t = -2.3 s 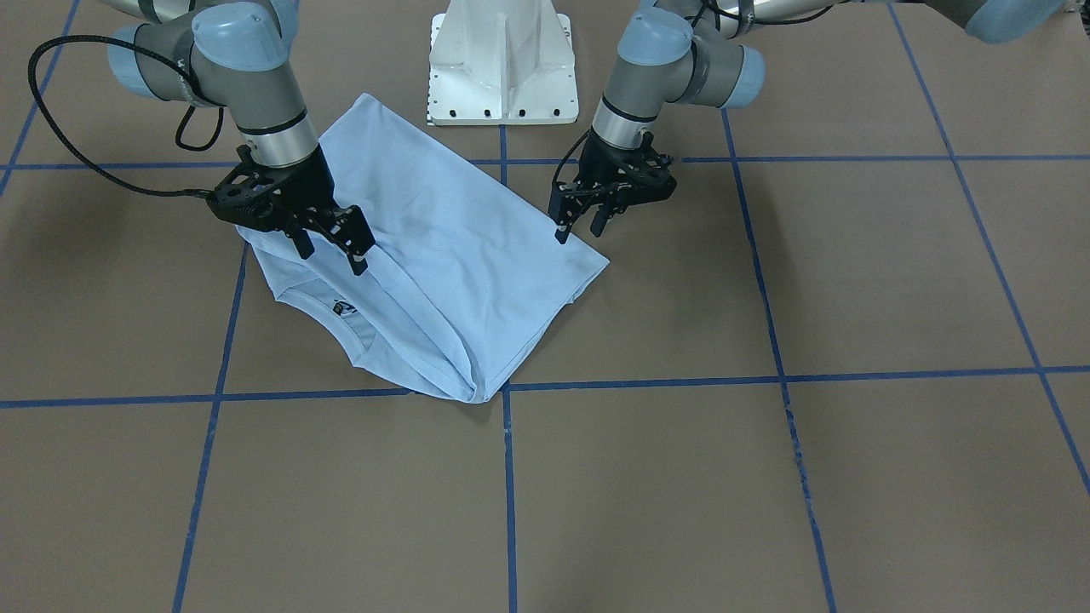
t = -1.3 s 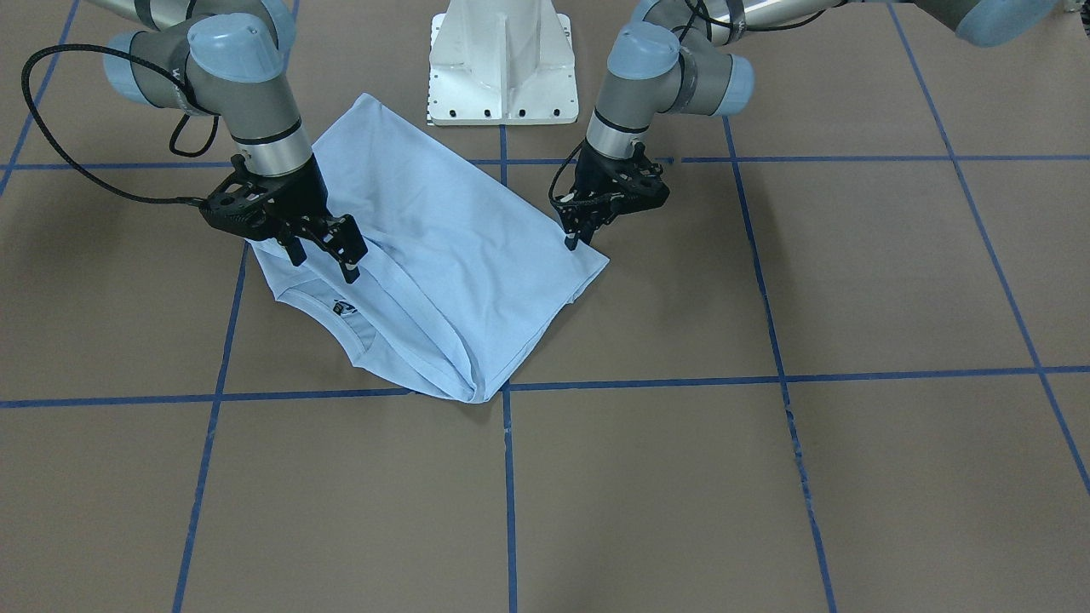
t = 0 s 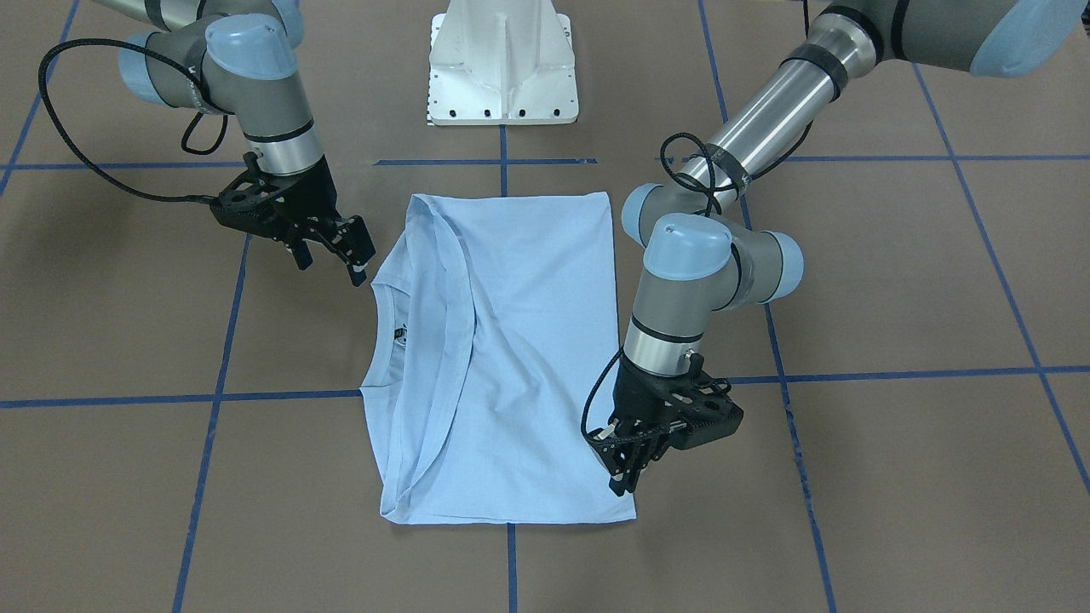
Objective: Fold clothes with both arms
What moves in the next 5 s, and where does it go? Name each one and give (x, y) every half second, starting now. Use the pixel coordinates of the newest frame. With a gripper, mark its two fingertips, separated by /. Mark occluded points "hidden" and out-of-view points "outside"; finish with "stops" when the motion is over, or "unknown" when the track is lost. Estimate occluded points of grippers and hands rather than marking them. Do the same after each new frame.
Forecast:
robot's left gripper: (625, 488)/(616, 491) (654, 444)/(627, 449) (658, 424)/(631, 428) (657, 423)/(631, 428) (656, 423)/(629, 427) (656, 423)/(629, 427) (655, 423)/(628, 427) (653, 422)/(626, 426) (651, 421)/(625, 425) (650, 420)/(623, 424) (645, 414)/(617, 417)
robot's right gripper: (359, 285)/(309, 270) (428, 251)/(377, 244) (458, 232)/(415, 233) (458, 233)/(422, 241) (468, 245)/(439, 252) (454, 251)/(453, 252) (435, 248)/(435, 248) (405, 248)/(405, 248) (399, 247)/(395, 247) (417, 236)/(393, 237) (430, 231)/(398, 223)

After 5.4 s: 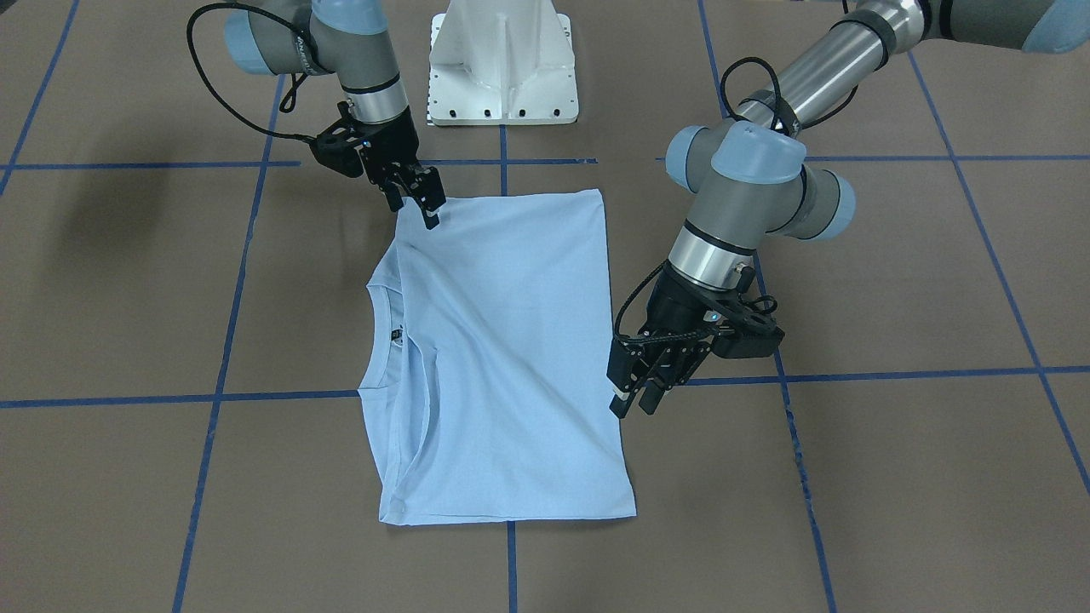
light blue t-shirt: (501, 361) (501, 361) (501, 361) (501, 361) (501, 361) (497, 356) (489, 344) stops
robot's left gripper: (644, 412)/(616, 415) (644, 412)/(616, 415) (645, 413)/(617, 416) (653, 407)/(626, 410) (658, 399)/(631, 401) (625, 282)/(604, 282) (605, 198)/(581, 200) (583, 174)/(557, 177) (576, 179)/(555, 182) (562, 180)/(562, 181) (570, 168)/(569, 168)
robot's right gripper: (433, 230)/(399, 214) (439, 232)/(408, 214) (437, 234)/(408, 217) (423, 233)/(416, 229) (419, 233)/(418, 232) (411, 213)/(410, 213) (401, 204)/(400, 203) stops

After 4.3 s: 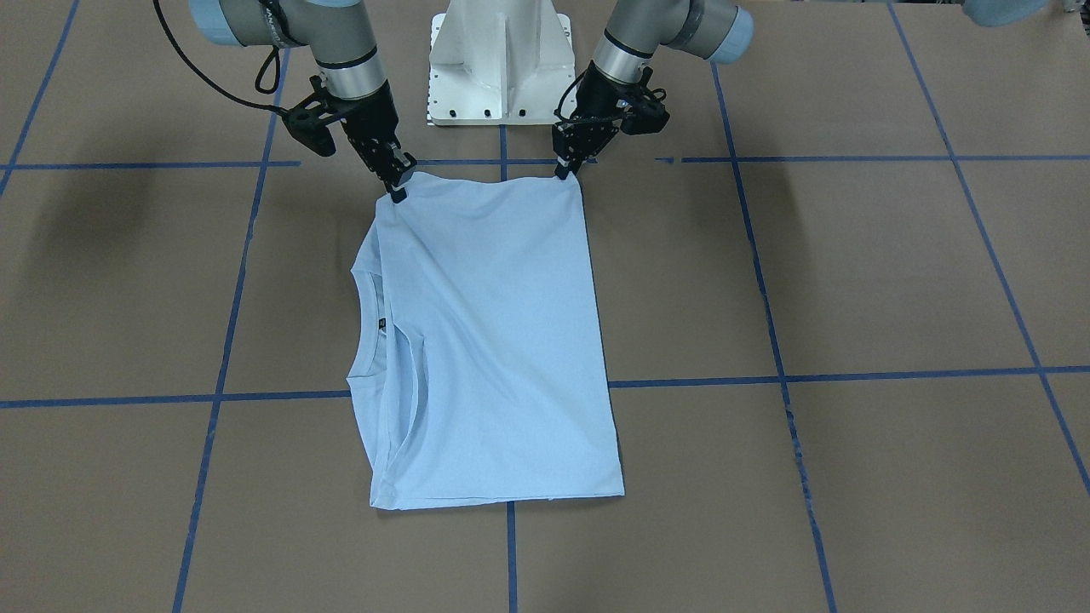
light blue t-shirt: (489, 344) (487, 340) (483, 330) (475, 304) (470, 296) (471, 327) (472, 358) stops
robot's left gripper: (569, 180)/(557, 182) (570, 177)/(569, 177) (559, 156)/(558, 156) (538, 110)/(538, 110) (556, 161)/(555, 161) (566, 255)/(565, 255) (589, 372)/(586, 372) (649, 458)/(603, 464) (663, 418)/(600, 417) (664, 398)/(600, 391) (664, 396)/(601, 388)
robot's right gripper: (400, 203)/(399, 202) (395, 204)/(394, 203) (397, 193)/(396, 192) (391, 144)/(389, 144) (386, 216)/(385, 215) (378, 300)/(377, 299) (384, 397)/(382, 396) (342, 487)/(296, 470) (365, 415)/(313, 400) (402, 312)/(397, 311) (419, 353)/(419, 353)

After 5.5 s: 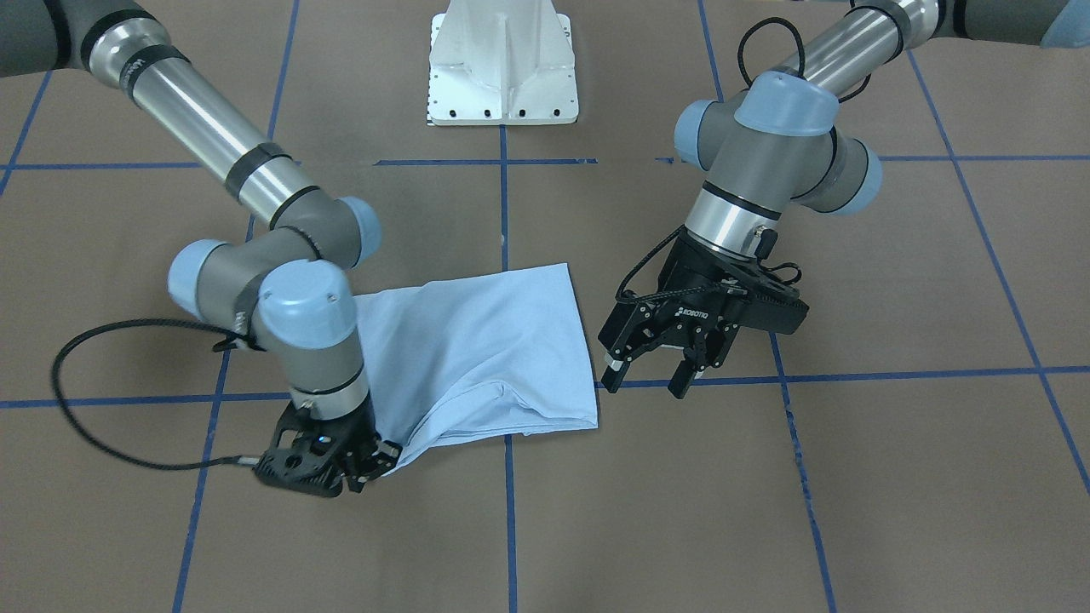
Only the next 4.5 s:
robot's left gripper: (671, 396)/(609, 389) (687, 394)/(625, 387) (792, 381)/(726, 368) (1047, 310)/(969, 288) outside outside outside outside outside outside
robot's right gripper: (362, 482)/(362, 482) (275, 512)/(275, 512) (76, 470)/(76, 470) outside outside outside outside outside outside outside

